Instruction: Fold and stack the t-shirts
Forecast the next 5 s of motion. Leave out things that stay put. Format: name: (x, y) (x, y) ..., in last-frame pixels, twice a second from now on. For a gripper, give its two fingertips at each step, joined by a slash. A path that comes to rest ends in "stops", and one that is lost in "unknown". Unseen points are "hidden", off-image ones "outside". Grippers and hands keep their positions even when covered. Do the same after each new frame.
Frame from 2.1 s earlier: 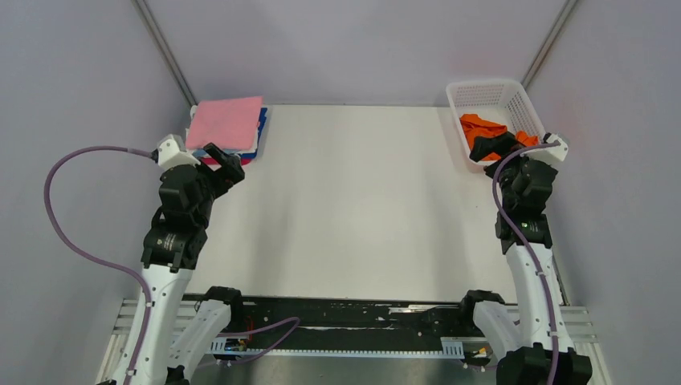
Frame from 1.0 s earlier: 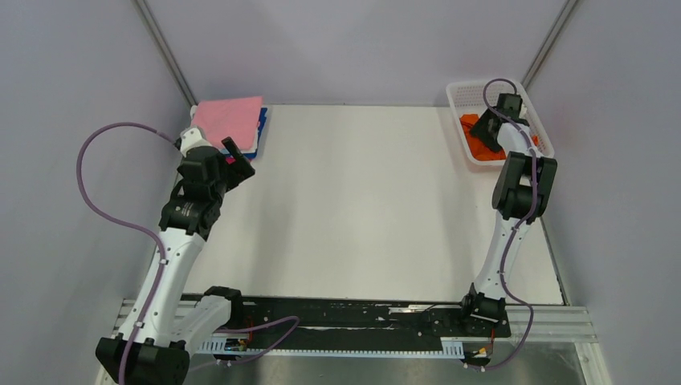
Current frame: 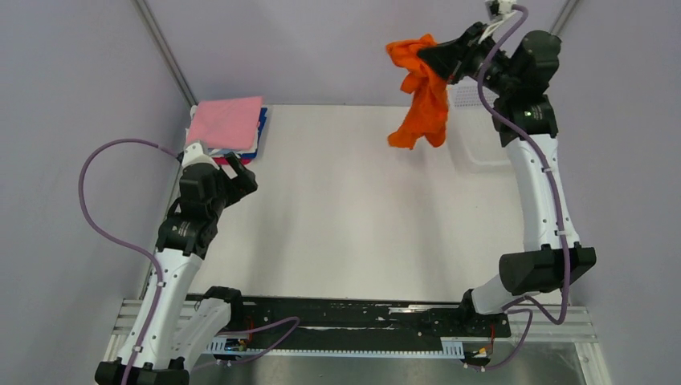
orange t-shirt: (424, 96) (349, 176) (365, 213) (368, 221) (368, 221) (366, 222) (356, 221) (334, 197) (334, 189) (351, 202) (352, 203)
robot's left gripper: (223, 188)/(251, 173) (223, 196)/(251, 181) (259, 223)/(283, 210) (286, 230)/(309, 221) (307, 216)/(315, 214) (312, 214)/(312, 214) (294, 206)/(294, 206) (256, 156)/(256, 156) (202, 131)/(202, 131) (189, 125)/(189, 125) (256, 140)/(256, 140)
robot's right gripper: (424, 50)/(425, 49) (380, 113)/(381, 113) (424, 167)/(448, 178) (374, 151)/(402, 148) (362, 158)/(388, 153) (363, 158)/(380, 153) (395, 153)/(396, 153) (449, 118)/(450, 117) (496, 121)/(497, 121) (516, 133)/(517, 133) (460, 138)/(461, 138)

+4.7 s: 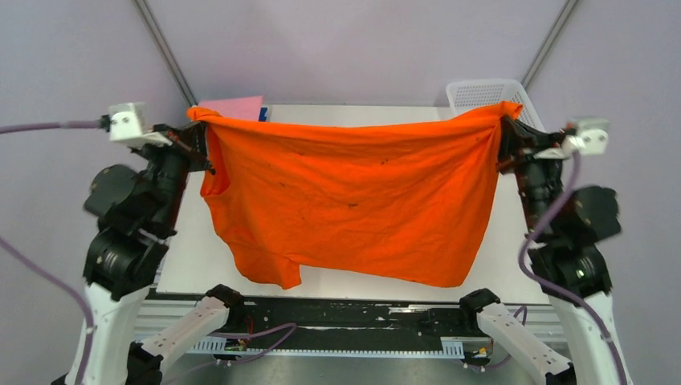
robot's left gripper: (207, 118)/(207, 118) (267, 162)/(267, 162) (269, 146)/(276, 145) (262, 148)/(288, 143) (267, 200)/(297, 193) (268, 269)/(292, 263) (275, 274)/(290, 269) (284, 272)/(288, 271) (288, 269)/(288, 269) stops
robot's right gripper: (502, 116)/(503, 115) (451, 154)/(452, 154) (440, 131)/(445, 131) (423, 119)/(453, 121) (434, 134)/(462, 147) (441, 152)/(467, 169) (444, 155)/(471, 172) (447, 157)/(474, 175) (451, 181)/(476, 202) (449, 233)/(465, 247) (445, 239)/(454, 247)

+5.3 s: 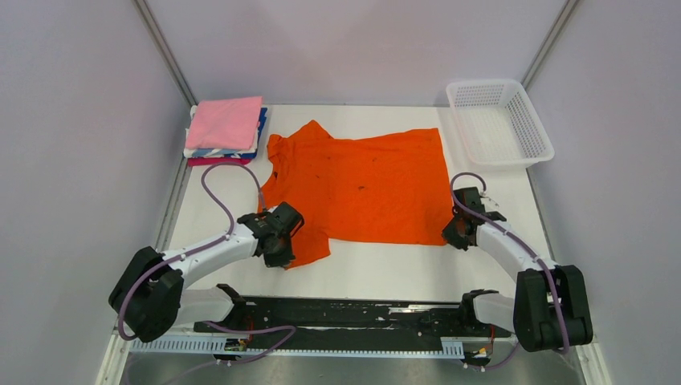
orange t-shirt: (352, 194) (355, 179) (360, 165) (336, 179) (327, 207) (353, 222) (358, 221) (358, 219) stops
robot's left gripper: (286, 265)/(286, 265) (287, 216)/(287, 216) (259, 142)/(259, 142) (206, 90)/(206, 90) (152, 82)/(152, 82) (250, 95)/(250, 95) (290, 135)/(290, 135) (289, 126)/(289, 126) (286, 120)/(311, 123) (292, 139)/(318, 137) (311, 151)/(334, 143)
robot's right gripper: (446, 239)/(449, 241) (450, 203)/(451, 203) (483, 153)/(483, 153) (513, 141)/(514, 141) (527, 152)/(527, 152) (486, 140)/(486, 141) (454, 163)/(455, 164) (453, 152)/(454, 153) (448, 140)/(459, 146) (416, 144)/(443, 155) (406, 176)/(431, 186)

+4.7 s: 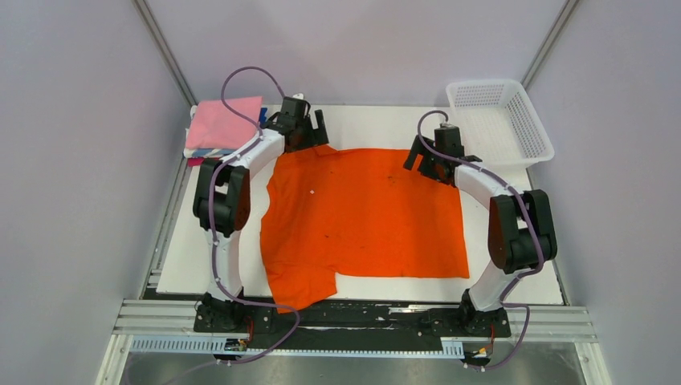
robot's left gripper: (303, 147)/(327, 141) (316, 151)/(337, 142) (322, 145)/(342, 135) (334, 133)/(351, 121) (337, 123)/(354, 112) (319, 130)/(339, 119) (324, 139)/(344, 128) (333, 131)/(350, 119) (340, 118)/(357, 106) (319, 127)/(342, 119) (283, 167)/(308, 159)
robot's right gripper: (407, 164)/(432, 175) (405, 179)/(431, 189) (406, 181)/(431, 191) (406, 181)/(432, 190) (406, 180)/(432, 189) (406, 179)/(432, 189) (406, 179)/(431, 188) (406, 177)/(432, 186) (407, 176)/(433, 185) (412, 179)/(439, 188) (416, 189)/(443, 200)

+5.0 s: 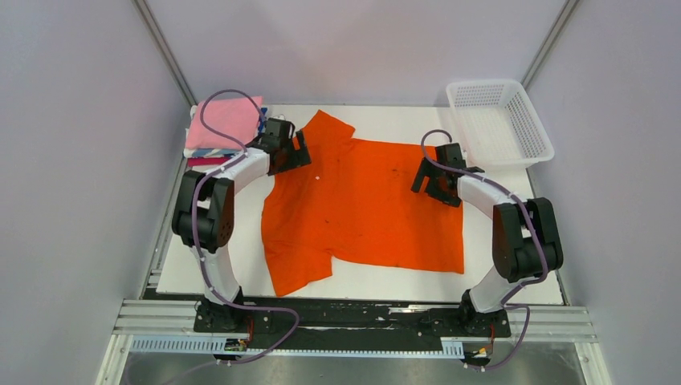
orange t-shirt: (356, 203) (354, 202) (351, 195) stops
robot's left gripper: (282, 169)/(307, 161) (273, 167)/(296, 156) (263, 163)/(285, 151) (262, 161)/(284, 150) (267, 169)/(294, 157) (264, 258)/(292, 248) (273, 276)/(290, 270) (275, 277)/(290, 272) (290, 275)/(292, 274) (283, 277)/(283, 277) (283, 275)/(283, 275)
robot's right gripper: (416, 190)/(444, 201) (420, 192)/(447, 203) (418, 179)/(444, 190) (418, 176)/(444, 187) (425, 182)/(452, 197) (434, 202)/(461, 219) (434, 204)/(460, 222) (435, 203)/(462, 221) (437, 202)/(464, 220) (445, 225)/(468, 248) (446, 246)/(460, 262)

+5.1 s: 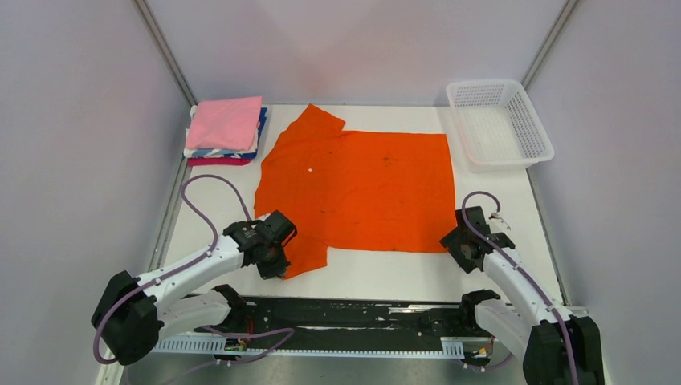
orange t-shirt: (348, 191) (348, 191) (348, 192) (347, 197) (350, 192) (351, 183) (350, 176) stops
robot's left gripper: (283, 275)/(283, 275) (283, 274)/(283, 274) (283, 275)/(283, 275) (286, 279)/(286, 279) (305, 228)/(305, 228) (306, 187)/(306, 187) (295, 167)/(295, 167) (298, 155)/(301, 154) (286, 146)/(311, 141) (297, 173)/(320, 164) (310, 179)/(332, 169)
robot's right gripper: (446, 246)/(459, 261) (450, 248)/(453, 251) (453, 249)/(453, 249) (452, 254)/(452, 255) (446, 234)/(446, 235) (451, 211)/(451, 212) (454, 200)/(455, 201) (453, 197)/(454, 198) (440, 182)/(465, 200) (404, 191)/(430, 204) (400, 197)/(426, 208)

